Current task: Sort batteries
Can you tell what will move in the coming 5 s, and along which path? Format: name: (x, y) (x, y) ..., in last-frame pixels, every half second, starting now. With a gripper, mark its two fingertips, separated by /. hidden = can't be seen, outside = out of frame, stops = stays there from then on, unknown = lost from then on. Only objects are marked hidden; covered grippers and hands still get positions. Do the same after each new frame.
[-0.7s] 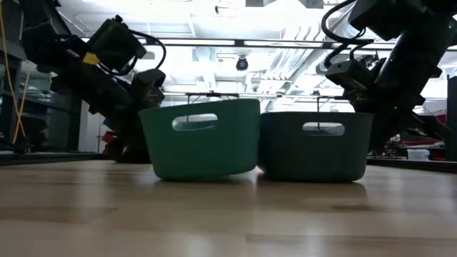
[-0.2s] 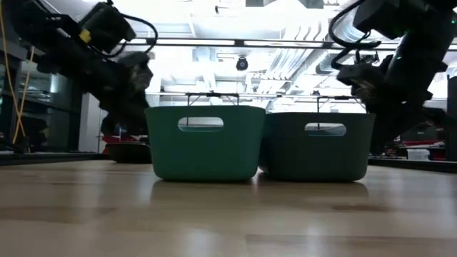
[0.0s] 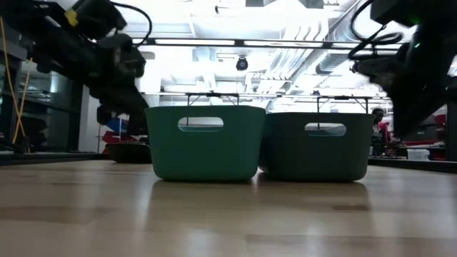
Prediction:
robot's left gripper: (153, 119)/(153, 119) (143, 37)/(143, 37) (133, 52)/(133, 52) (133, 57)/(133, 57) (124, 45)/(124, 45) (109, 24)/(109, 24) (110, 39)/(110, 39) (110, 55)/(110, 55) stops
robot's right gripper: (393, 142)/(393, 142) (346, 68)/(346, 68) (341, 39)/(341, 39) (331, 56)/(331, 56) (336, 89)/(336, 89) (343, 106)/(343, 106) (355, 59)/(355, 59) (356, 59)/(356, 59) (356, 61)/(356, 61) (357, 68)/(357, 68) (371, 59)/(371, 59)

